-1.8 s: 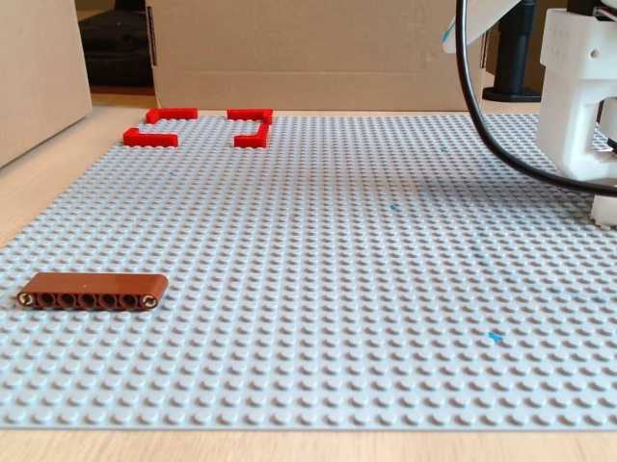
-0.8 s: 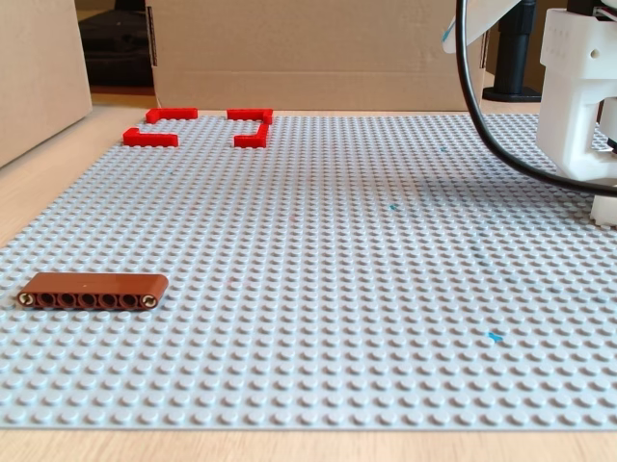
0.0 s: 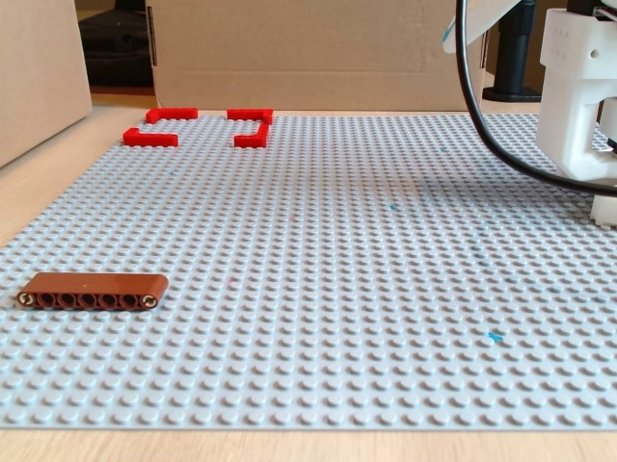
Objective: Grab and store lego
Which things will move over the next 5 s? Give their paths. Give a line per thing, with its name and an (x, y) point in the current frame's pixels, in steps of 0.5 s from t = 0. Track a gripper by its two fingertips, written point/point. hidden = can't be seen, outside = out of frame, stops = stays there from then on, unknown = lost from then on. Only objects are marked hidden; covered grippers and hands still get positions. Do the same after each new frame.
brown lego beam: (93, 291) (93, 291) (93, 291) (93, 291) (93, 291) (93, 291) (93, 291) (93, 291) (89, 297) (81, 279) (52, 171)
white robot gripper: (447, 50)/(449, 46) (411, 26)/(417, 23) (382, 7)/(391, 5) outside (69, 190)/(90, 173) (74, 299)/(104, 246) (75, 275)/(104, 230) (88, 283)/(115, 238) (92, 303)/(115, 264) (87, 297)/(107, 264) (45, 182)/(71, 159)

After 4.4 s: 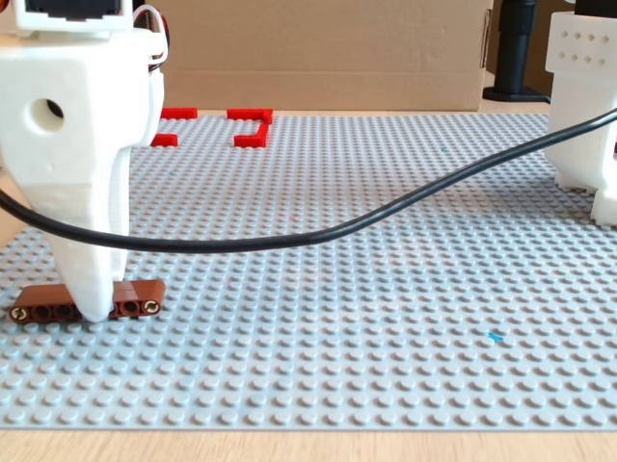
brown lego beam: (87, 301) (58, 192) (40, 127) hidden (183, 1) (199, 35) (203, 100) (203, 124) stops
white robot gripper: (95, 320)/(115, 285) (53, 205)/(78, 180) (28, 136)/(56, 117) outside outside (204, 52)/(214, 41) (207, 107)/(216, 95) (207, 122)/(218, 109) (203, 80)/(213, 68) (197, 26)/(206, 18) (274, 35)/(281, 29)

